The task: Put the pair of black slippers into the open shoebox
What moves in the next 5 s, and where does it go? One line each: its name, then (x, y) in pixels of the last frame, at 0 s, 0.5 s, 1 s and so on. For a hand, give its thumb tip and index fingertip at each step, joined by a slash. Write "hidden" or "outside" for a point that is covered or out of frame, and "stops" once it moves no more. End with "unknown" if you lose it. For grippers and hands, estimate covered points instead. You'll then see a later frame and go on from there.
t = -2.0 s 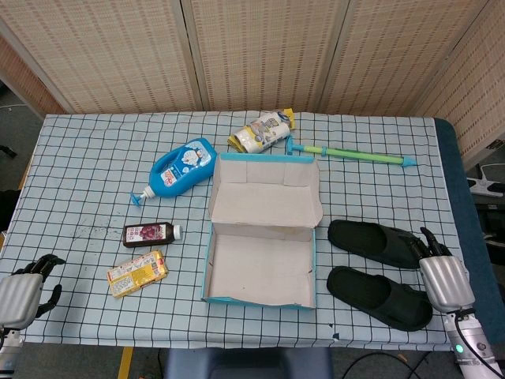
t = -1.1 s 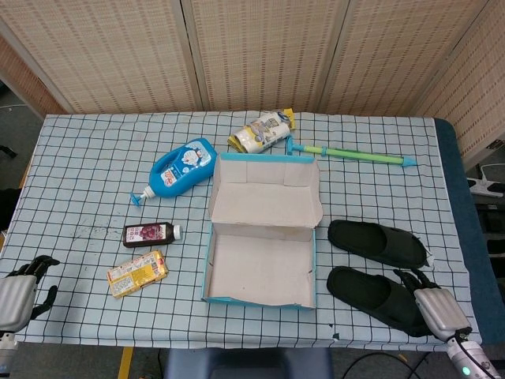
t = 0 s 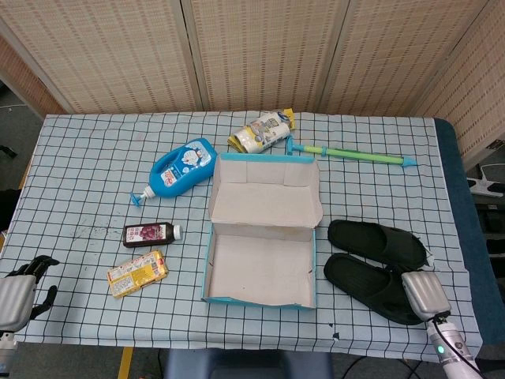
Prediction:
black slipper: (376, 289) (371, 278) (308, 271) (249, 266) (264, 280) (272, 282) (271, 284) stops
open teal shoebox: (263, 231) (263, 231) (263, 231) (263, 231) (271, 233) (277, 234) (274, 234) stops
right hand: (395, 294)/(390, 269) (397, 286)/(393, 257) (328, 274)/(317, 246) (264, 262)/(253, 238) (278, 274)/(269, 253) (285, 275)/(276, 254) (285, 273)/(272, 250) (283, 269)/(268, 243) (284, 268)/(264, 242) (286, 268)/(264, 242) (360, 272)/(348, 227)

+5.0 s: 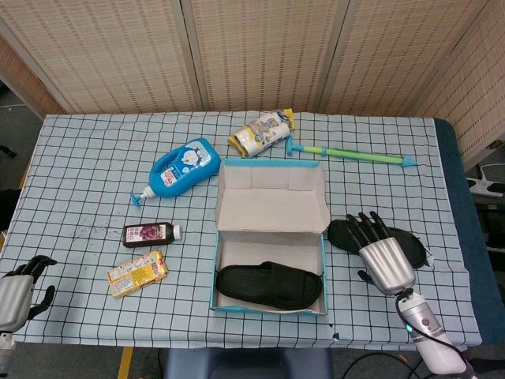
black slipper: (377, 243) (377, 243) (377, 243) (377, 244) (377, 246) (380, 249) (389, 231) (360, 226) (274, 238) (261, 242) (270, 246)
right hand: (360, 272)/(348, 227) (405, 268)/(403, 216) (390, 263)/(387, 214) (383, 267)/(379, 220) (382, 268)/(378, 225) (388, 263)/(383, 231) (398, 247)/(395, 213) (370, 251)/(361, 214) (282, 257)/(272, 228) (267, 260)/(257, 232) (273, 260)/(265, 236)

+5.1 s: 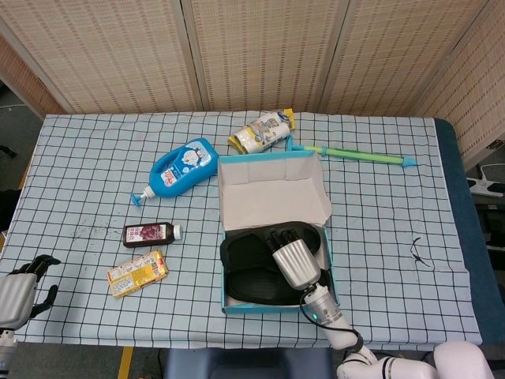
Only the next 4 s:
black slipper: (279, 285) (290, 284) (289, 288) (283, 295) (283, 295) (284, 294) (289, 294) (294, 293) (294, 293)
black slipper: (271, 246) (285, 247) (283, 251) (278, 257) (278, 257) (278, 257) (283, 257) (288, 257) (288, 257)
open teal shoebox: (276, 233) (287, 232) (285, 235) (275, 240) (275, 240) (276, 240) (280, 240) stops
right hand: (274, 261)/(266, 236) (284, 261)/(278, 239) (285, 262)/(277, 240) (283, 268)/(268, 238) (272, 274)/(255, 248) (258, 282)/(246, 258) (260, 281)/(248, 258) (270, 275)/(259, 250) (337, 263)/(326, 233)

